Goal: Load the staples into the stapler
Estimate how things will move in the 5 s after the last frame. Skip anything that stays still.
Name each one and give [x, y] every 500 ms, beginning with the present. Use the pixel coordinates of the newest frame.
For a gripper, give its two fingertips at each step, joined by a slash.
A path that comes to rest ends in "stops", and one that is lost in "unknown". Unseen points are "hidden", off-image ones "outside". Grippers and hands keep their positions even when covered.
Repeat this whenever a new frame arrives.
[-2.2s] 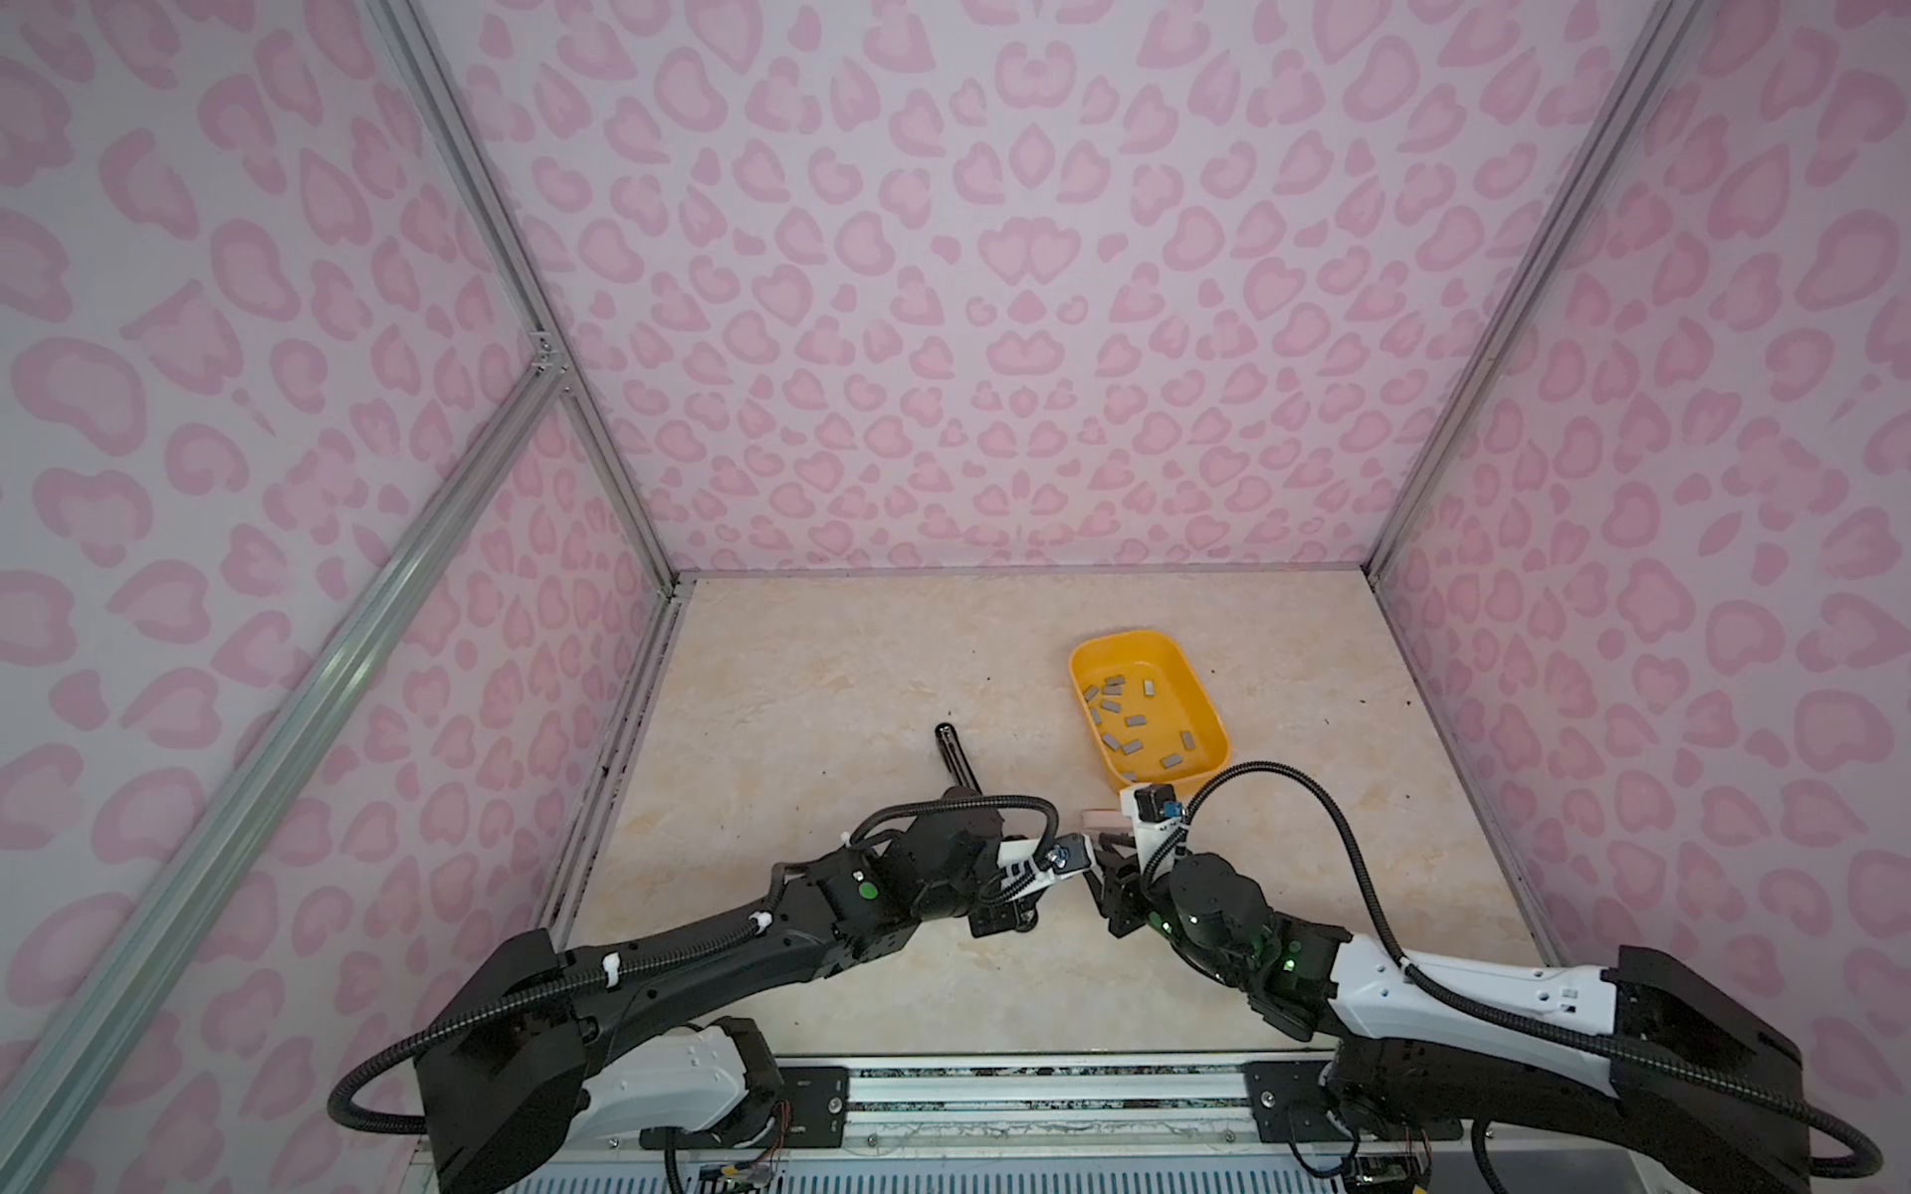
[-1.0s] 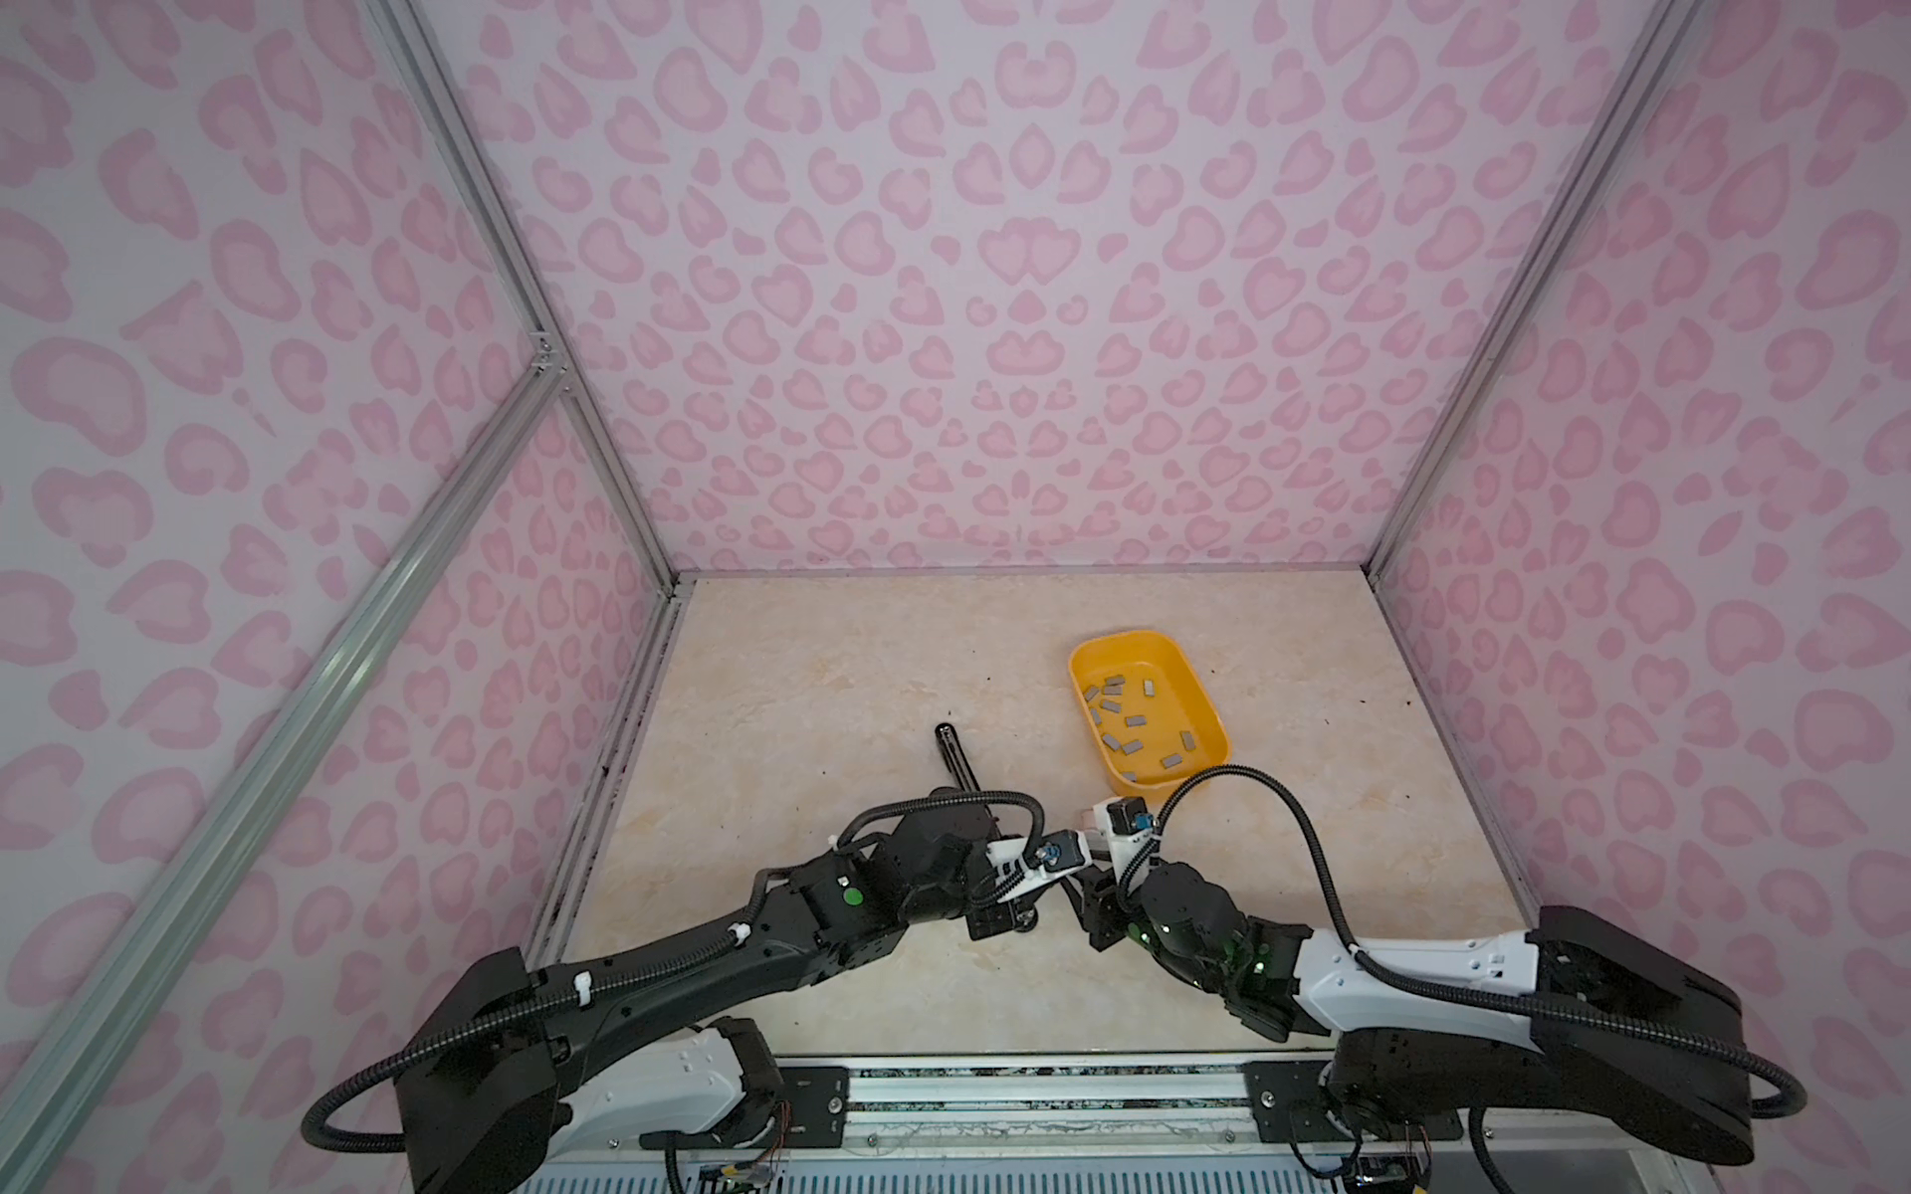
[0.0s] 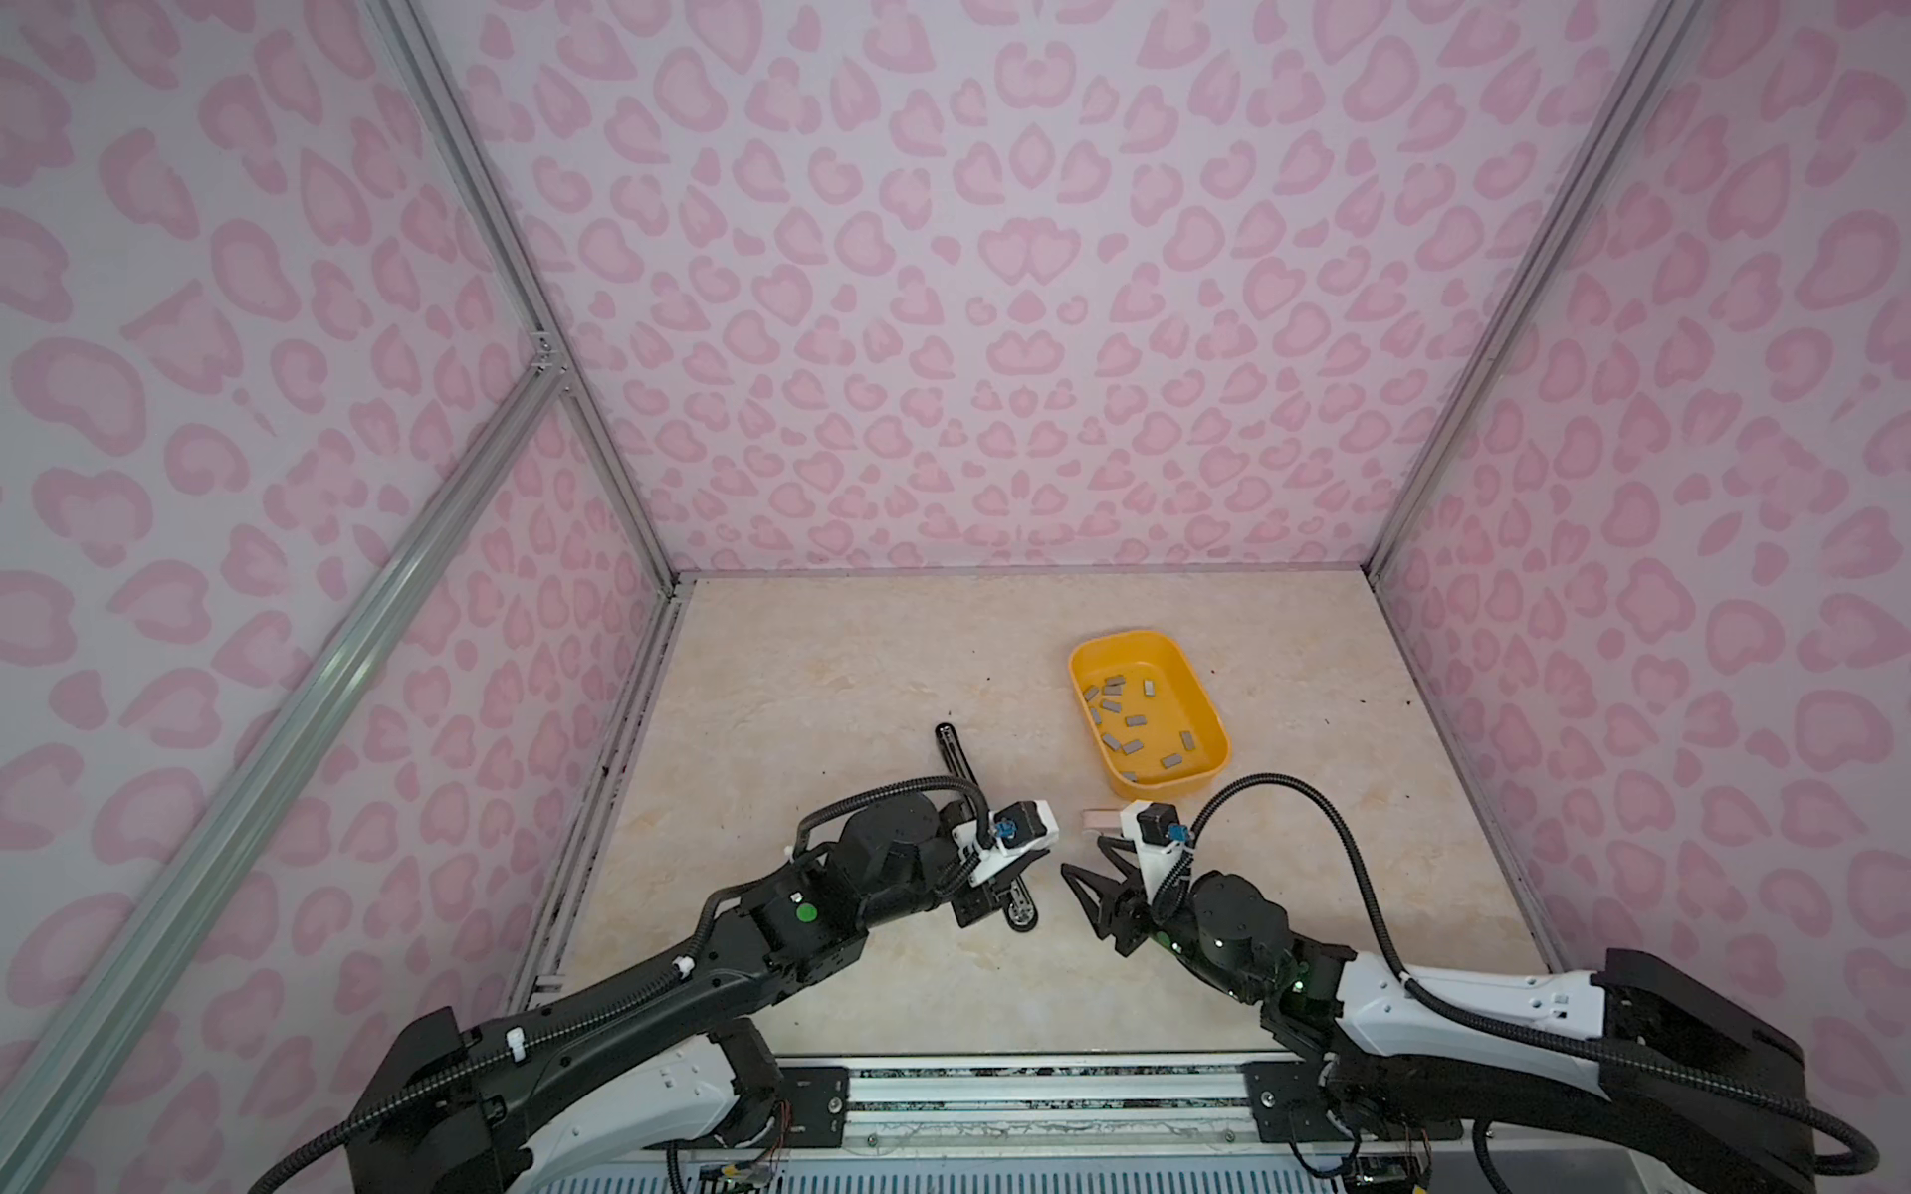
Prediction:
beige mini stapler: [1009, 863] [1018, 878] [1027, 892] [1034, 911] [1038, 930] [1042, 937] hidden hidden hidden [1057, 860] [1057, 860]
robot's left gripper: [1039, 831]/[1047, 851] [1047, 848]/[1054, 869] [1065, 868]/[1068, 890] [1074, 887]/[1075, 910] [1077, 915]/[1076, 939] [1078, 925]/[1076, 950] [1048, 825]/[1072, 927] [891, 762]/[967, 783] [881, 774]/[958, 793] [873, 764]/[949, 771] [891, 759]/[964, 767]
robot's right gripper: [1064, 867]/[1096, 843] [1061, 909]/[1097, 851] [1048, 941]/[1079, 865] [1040, 940]/[1062, 872] [1035, 960]/[1045, 897] [1031, 950]/[1034, 922] [1034, 916]/[1041, 895] [1050, 857]/[1066, 847] [1041, 858]/[1059, 851] [1026, 851]/[1083, 834] [1064, 801]/[1112, 802]

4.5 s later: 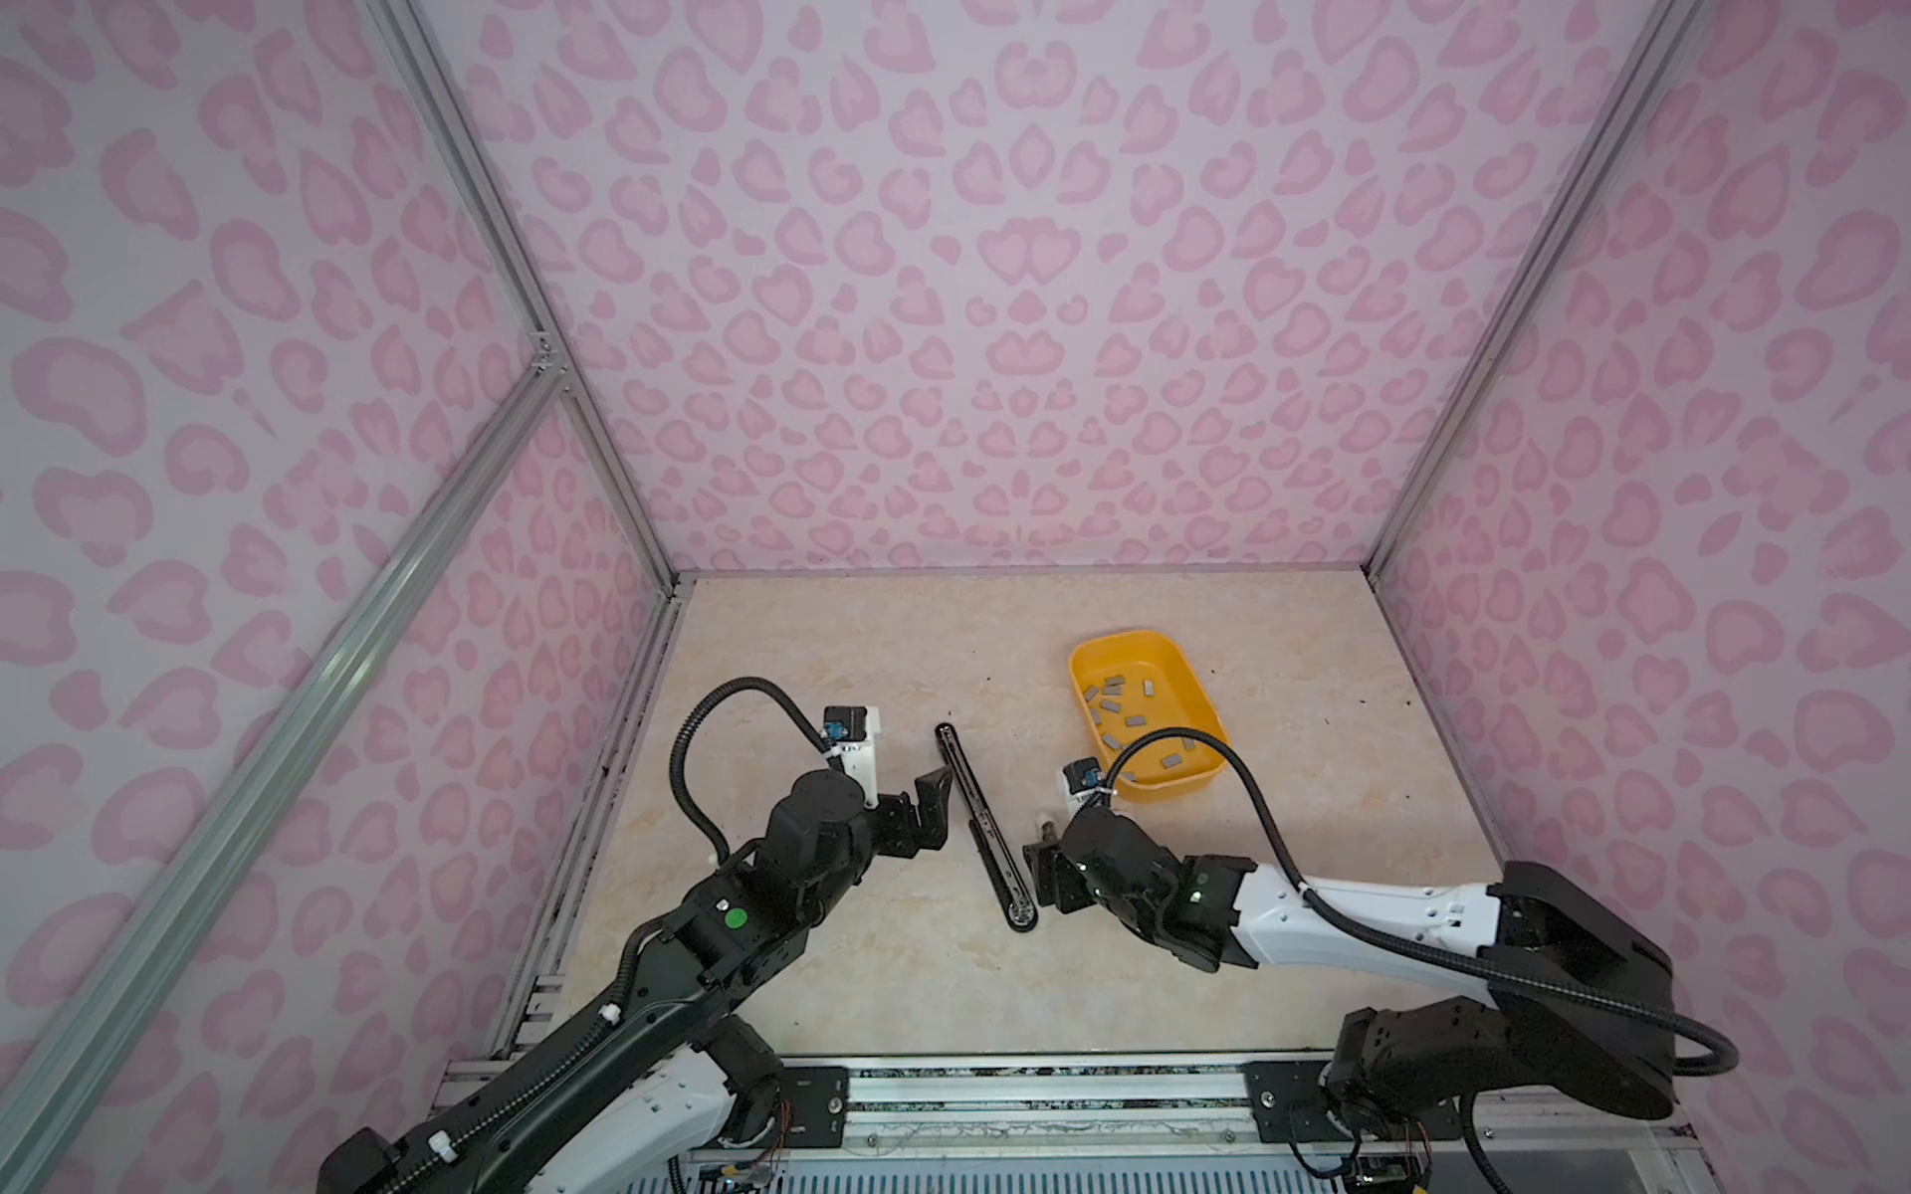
pink mini stapler: hidden [1105, 824] [1105, 824] hidden hidden hidden hidden hidden hidden [1067, 841] [1076, 854]
robot's left gripper: [873, 764]/[949, 771] [891, 759]/[964, 767] [1045, 767]/[1099, 835] [1123, 813]/[1141, 863] [1150, 818]/[1161, 868] [1129, 813]/[1139, 862] [1124, 803]/[1137, 854] [1122, 818]/[1129, 844] [1106, 829]/[1111, 846] [1067, 830]/[1076, 847] [1076, 846]/[1084, 863]
robot's right gripper: [1026, 851]/[1083, 834] [1064, 801]/[1112, 802] [1132, 803]/[1181, 810] [1222, 826]/[1282, 848] [1242, 827]/[1300, 856] [1239, 828]/[1297, 857] [1237, 830]/[1294, 859] [1237, 830]/[1295, 858] [1231, 820]/[1289, 845] [1144, 827]/[1182, 823] [1112, 820]/[1144, 816]

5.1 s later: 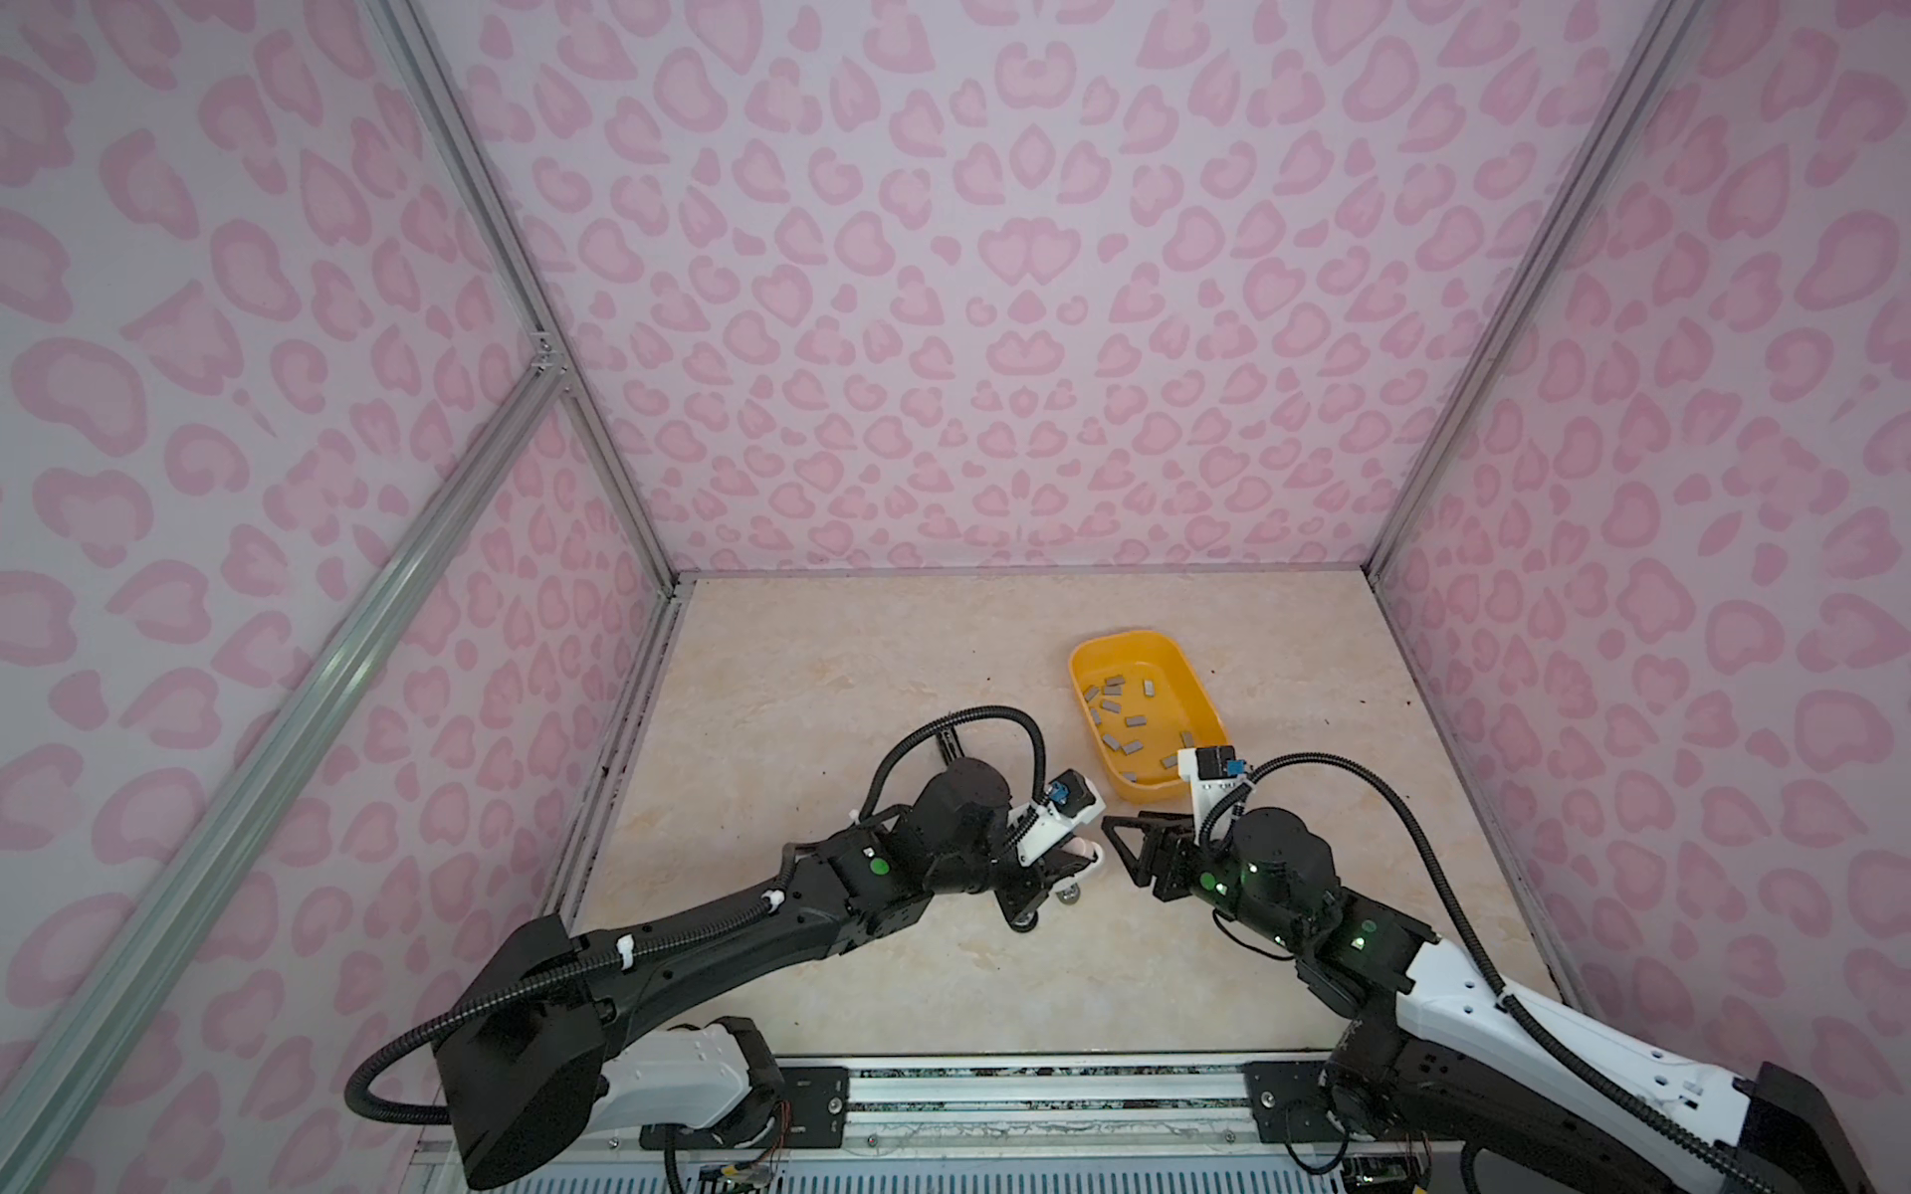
pink mini stapler: [1078, 857] [1075, 839] [1079, 831] [1079, 833] [1070, 833] [1078, 825] [1087, 805] [1067, 811] [1061, 863] [1079, 888] [1083, 897]
robot's left gripper: [1078, 845]/[1087, 862] [1082, 833]/[1092, 850] [1087, 819]/[1097, 836] [1077, 815]/[1086, 833] [1068, 816]/[1078, 834] [1084, 817]/[1093, 835] [1104, 793]/[1114, 812] [1066, 793]/[1076, 813] [1084, 846]/[1089, 868] [1097, 884]/[1097, 908] [1100, 893]/[1100, 917]
robot's right gripper: [1103, 822]/[1135, 818] [1093, 826]/[1123, 823] [1092, 833]/[1123, 830] [1091, 843]/[1123, 839] [1127, 813]/[1131, 811] [1096, 820]/[1099, 819] [1075, 837]/[1078, 836] [1111, 847]/[1140, 832] [1073, 910]/[1093, 865] [1054, 923]/[1068, 880] [1052, 928]/[1056, 906]

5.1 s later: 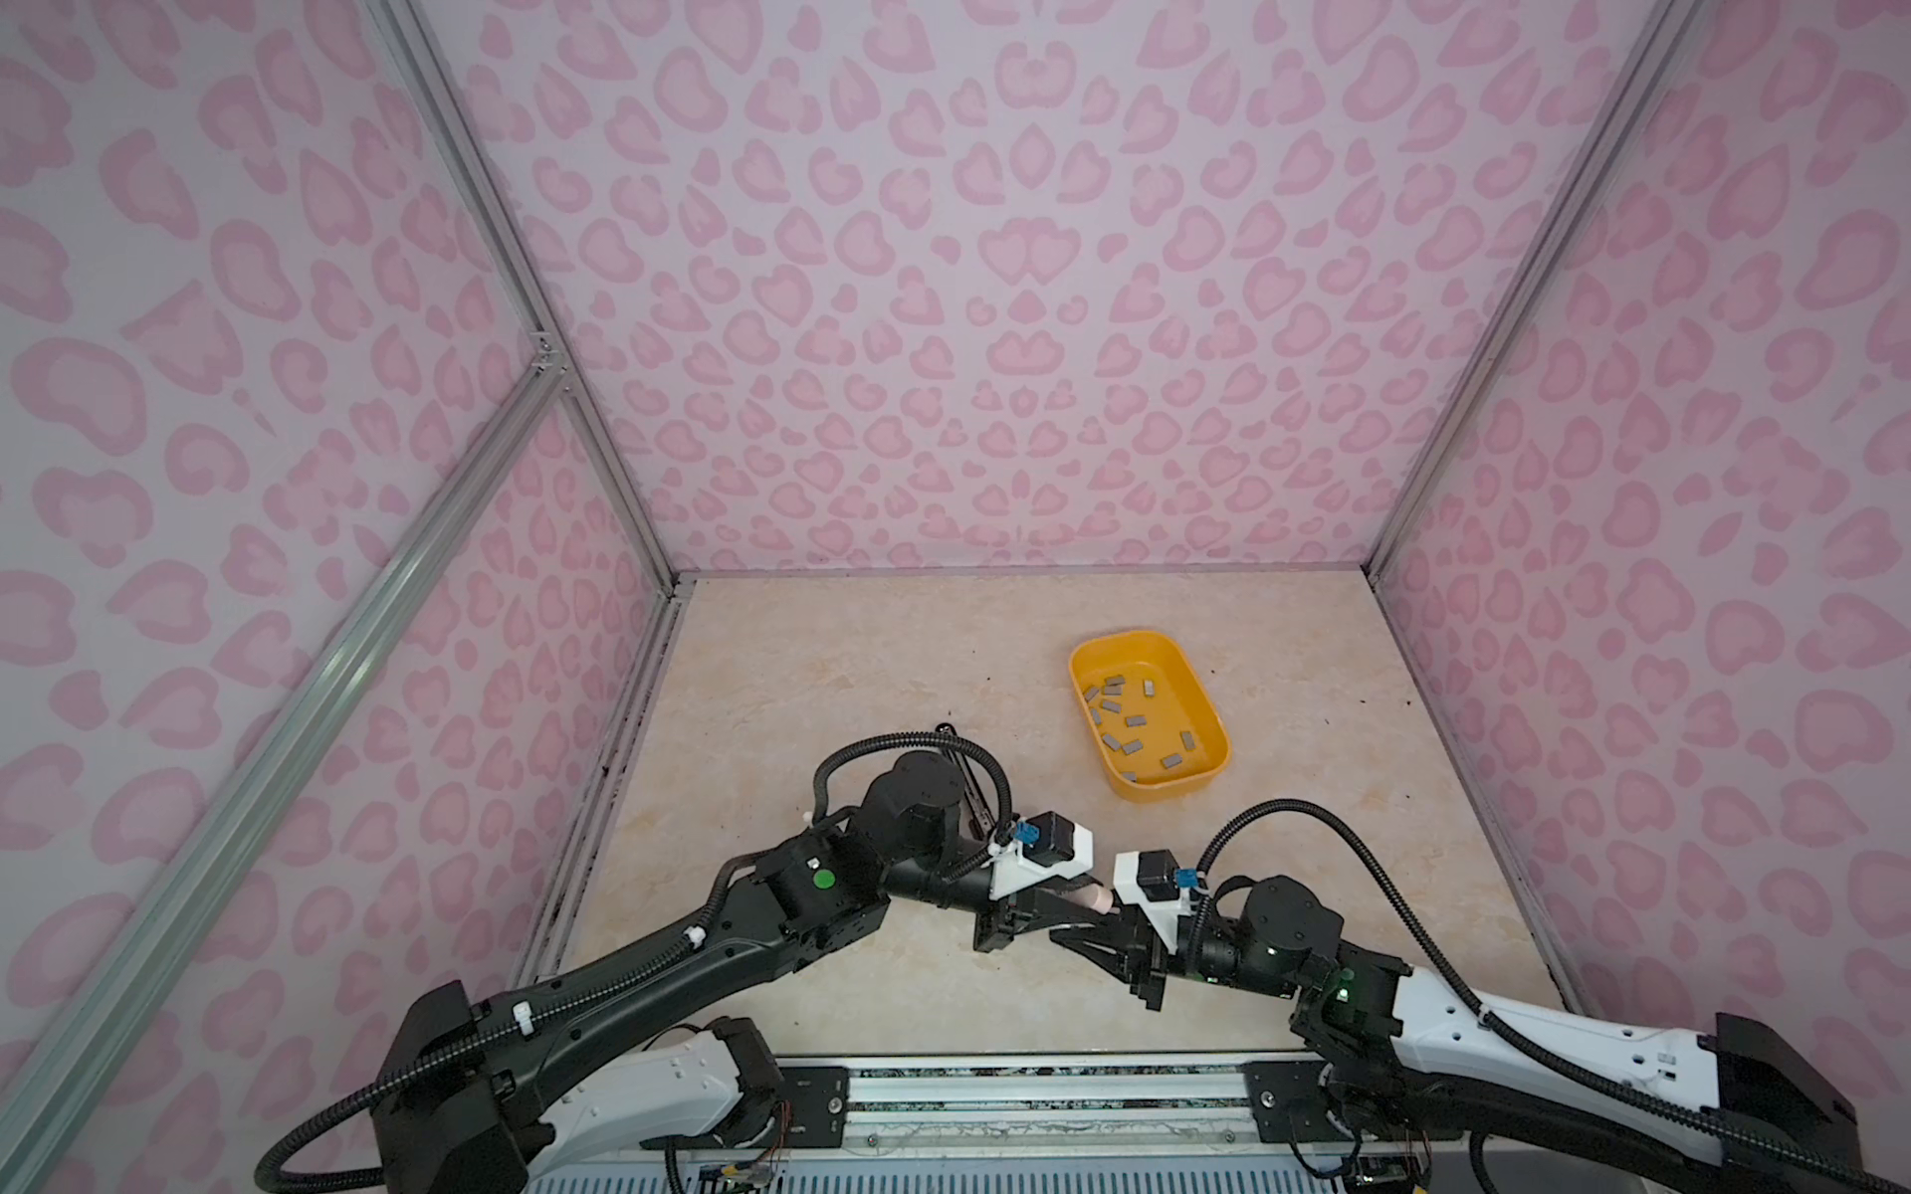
pink mini stapler: [1084, 898] [1087, 857] [1117, 815] hidden hidden hidden hidden [1093, 845] stops
yellow tray of staples: [1147, 710] [1147, 710] [1147, 710] [1147, 710] [1147, 710] [1147, 710] [1145, 713] [1144, 715] [1147, 719] [1159, 768] [1162, 770]
robot's left gripper: [1100, 893]/[1100, 917] [1027, 762]/[1079, 841] [835, 763]/[918, 778] [776, 812]/[858, 806] [786, 807]/[868, 805] [791, 808]/[872, 808] [788, 810]/[870, 810] [793, 812]/[874, 813] stops
robot's right gripper: [1052, 926]/[1055, 909] [1065, 885]/[1073, 871] [1102, 842]/[1116, 836] [1105, 847]/[1121, 842] [1085, 850]/[1099, 845] [1068, 842]/[1117, 828] [1096, 782]/[1152, 770] [1142, 733]/[1188, 729] [1150, 771]/[1192, 766] [1153, 832]/[1197, 826] [1159, 741]/[1188, 743]

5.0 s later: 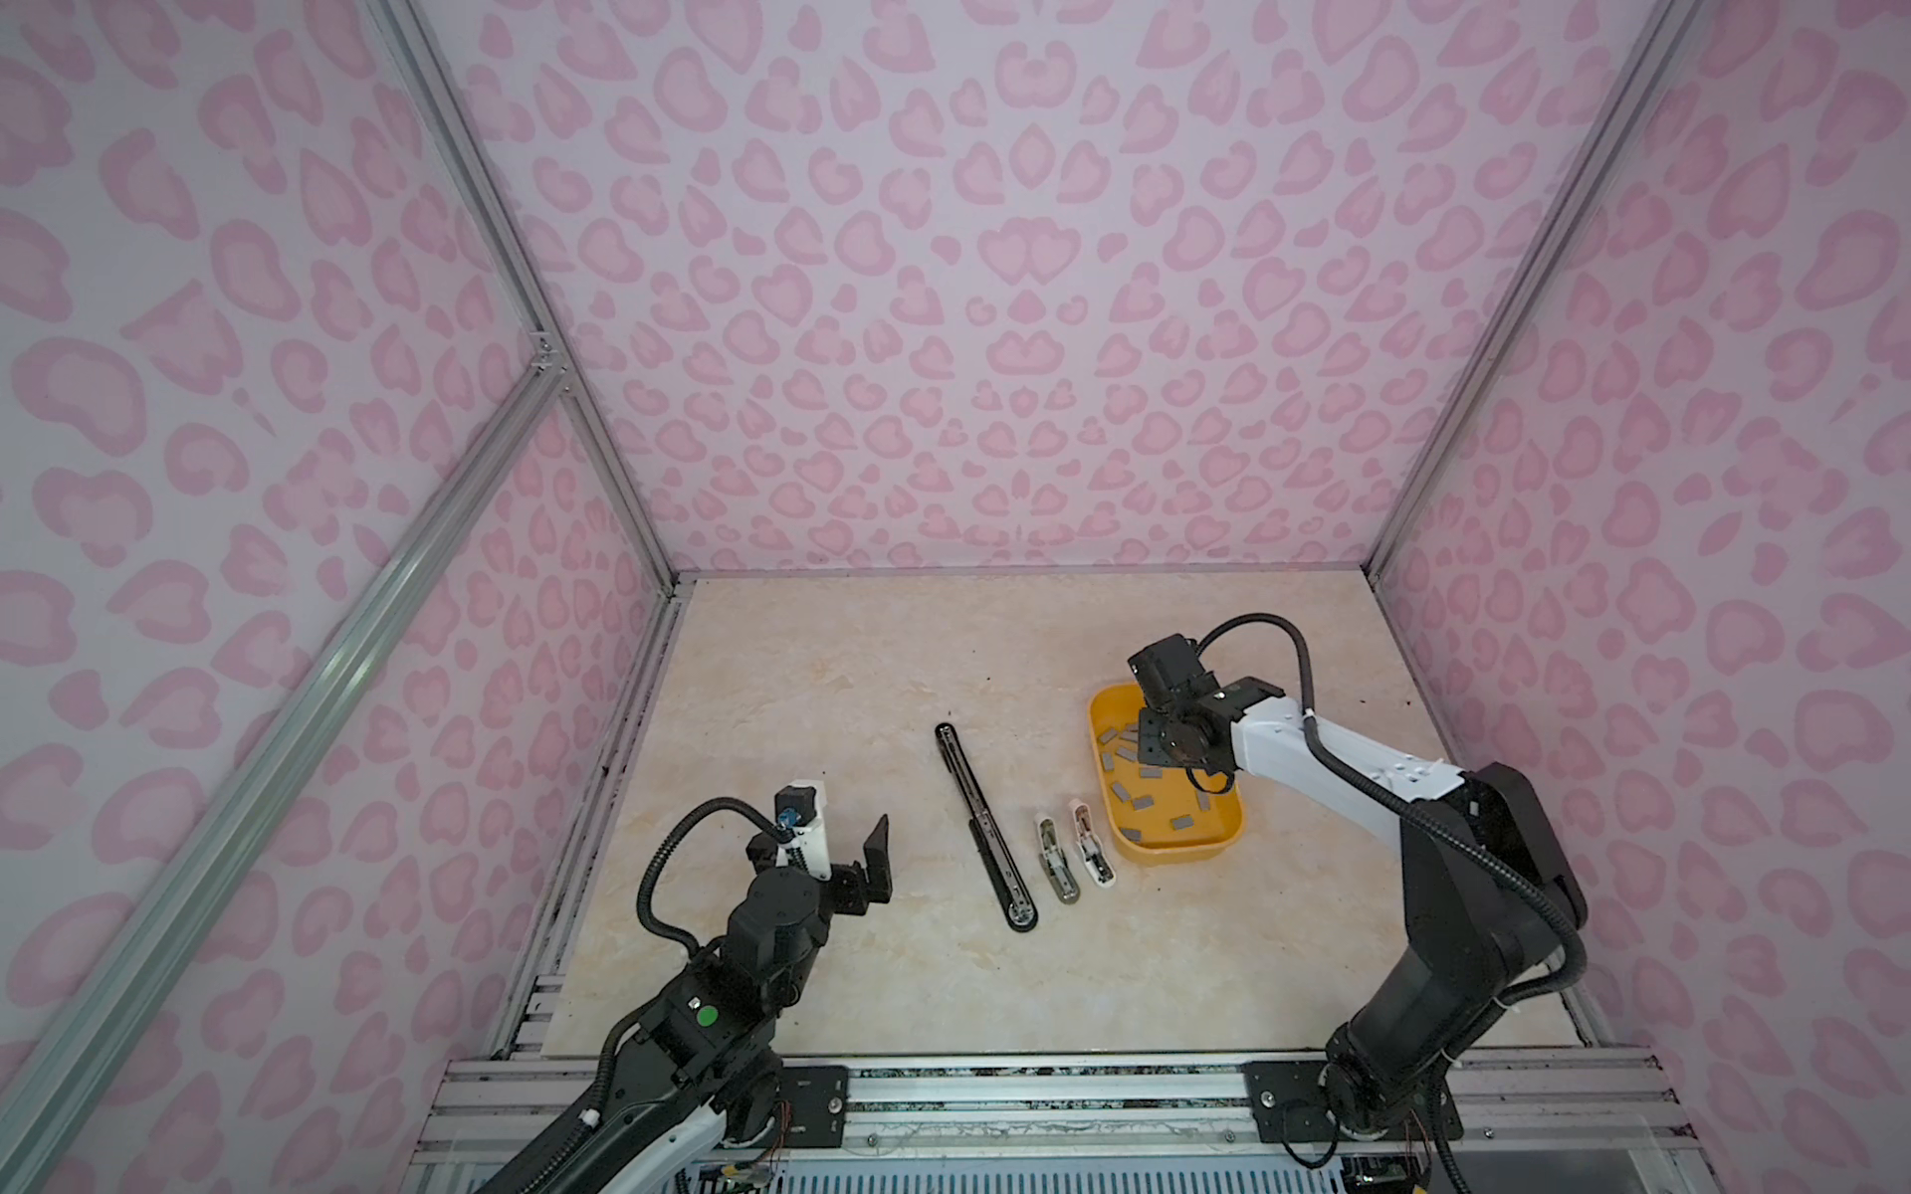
robot's left gripper: [804, 813]/[884, 818] [806, 815]/[886, 820] [805, 811]/[886, 816] [805, 810]/[886, 815] [805, 811]/[886, 816] [793, 803]/[875, 799] [821, 764]/[887, 719] [818, 780]/[885, 734] [782, 812]/[856, 778] [792, 800]/[868, 773] [804, 796]/[878, 775]
robot's right gripper: [1159, 741]/[1188, 743] [1160, 722]/[1186, 724] [1157, 740]/[1179, 742] [1159, 735]/[1170, 736] [1157, 730]/[1173, 732] [1163, 735]/[1171, 736] [1148, 734]/[1154, 735] [1151, 738]/[1157, 738] [1114, 777]/[1119, 775] [1041, 844]/[1046, 841] [999, 878]/[1004, 874]

